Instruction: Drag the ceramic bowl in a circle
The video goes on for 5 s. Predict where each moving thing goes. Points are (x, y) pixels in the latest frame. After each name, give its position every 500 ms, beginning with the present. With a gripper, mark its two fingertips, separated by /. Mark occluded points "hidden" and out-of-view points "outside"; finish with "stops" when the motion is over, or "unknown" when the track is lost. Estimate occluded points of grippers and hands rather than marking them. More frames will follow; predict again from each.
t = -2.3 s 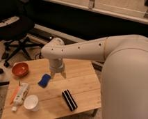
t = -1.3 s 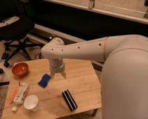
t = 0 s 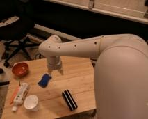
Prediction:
robot's right gripper: (49, 74)/(63, 73) (39, 68)/(53, 66) (29, 67)/(43, 65) (22, 69)/(36, 67) (16, 71)/(30, 68) (13, 71)/(26, 68) (12, 69)/(25, 66) (19, 61)/(32, 58) (20, 64)/(33, 61) (20, 66)/(33, 63) (21, 69)/(34, 66)

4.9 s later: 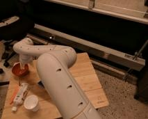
red ceramic bowl: (20, 70) (20, 70) (21, 69) (22, 69) (22, 70) (22, 70) (22, 70) (21, 69) (22, 68) (23, 66) (28, 67)
robot's right gripper: (21, 68)/(33, 66) (22, 72)/(34, 69) (23, 73)/(35, 70) (23, 73)/(35, 71) (23, 73)/(35, 71) (23, 73)/(35, 71) (26, 69)/(33, 68) (28, 69)/(29, 69) (28, 65)/(29, 65) (30, 64)/(31, 63) (41, 61)/(41, 61)

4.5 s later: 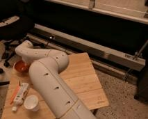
red ceramic bowl: (23, 66) (28, 67) (34, 67) (35, 70) (25, 75) (17, 73) (20, 67) (29, 63) (37, 61) (37, 65) (30, 70)
robot's right gripper: (30, 64)/(31, 63) (41, 61)/(41, 61) (46, 63)/(46, 63) (43, 67)/(43, 67) (32, 72)/(33, 72) (23, 68)/(24, 68) (25, 63)/(26, 63) (34, 60)/(35, 59) (44, 60)/(45, 59) (44, 63)/(45, 63) (38, 66)/(39, 66)

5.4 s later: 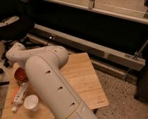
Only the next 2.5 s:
red ceramic bowl: (23, 74) (18, 70) (23, 64) (31, 63) (35, 67) (29, 76)
robot's right gripper: (29, 69)/(30, 68) (23, 64)/(23, 64) (28, 60)/(29, 60) (41, 58)/(42, 58) (43, 63)/(44, 63) (37, 71)/(38, 71)

